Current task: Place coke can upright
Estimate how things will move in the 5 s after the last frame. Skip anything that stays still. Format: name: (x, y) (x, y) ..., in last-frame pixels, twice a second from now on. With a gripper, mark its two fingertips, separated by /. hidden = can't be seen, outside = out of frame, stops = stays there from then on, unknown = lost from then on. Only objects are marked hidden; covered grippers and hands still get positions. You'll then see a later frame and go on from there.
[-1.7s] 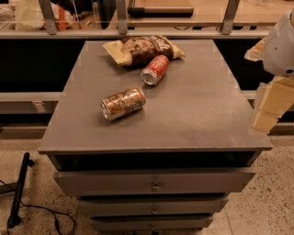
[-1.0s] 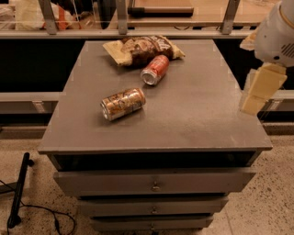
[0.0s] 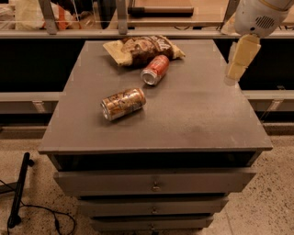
robot gripper: (230, 83)/(222, 31) (226, 81)/(212, 27) (220, 79)/(197, 26) (212, 75)/(179, 26) (202, 67)/(160, 26) (191, 62)/(145, 27) (182, 63)/(136, 30) (178, 65)/(131, 33) (183, 69)/(134, 37) (186, 73)/(136, 41) (183, 77)/(136, 47)

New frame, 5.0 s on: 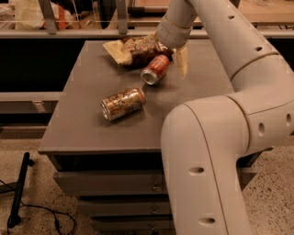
red coke can: (155, 70) (155, 70) (153, 69) (150, 67) (156, 57) (165, 45) (176, 33) (178, 21) (176, 37) (173, 65) (171, 80)
robot gripper: (183, 77)/(136, 47) (174, 78)/(135, 52) (166, 76)/(138, 57) (162, 71)/(143, 59) (169, 62)/(148, 50) (179, 50)/(155, 38) (192, 36)/(165, 25) (195, 25)/(165, 12) (194, 38)/(162, 29) (188, 63)/(157, 59) (185, 77)/(156, 75)

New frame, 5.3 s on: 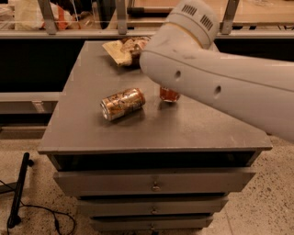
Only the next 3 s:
red coke can: (170, 85) hidden hidden (177, 97) (177, 97) (176, 96) (171, 93)
robot gripper: (185, 83)/(156, 80) (189, 93)/(160, 89) (191, 98)/(162, 94) (192, 101)/(163, 97) (192, 101)/(163, 97) (193, 101)/(160, 96) (192, 100)/(153, 95)

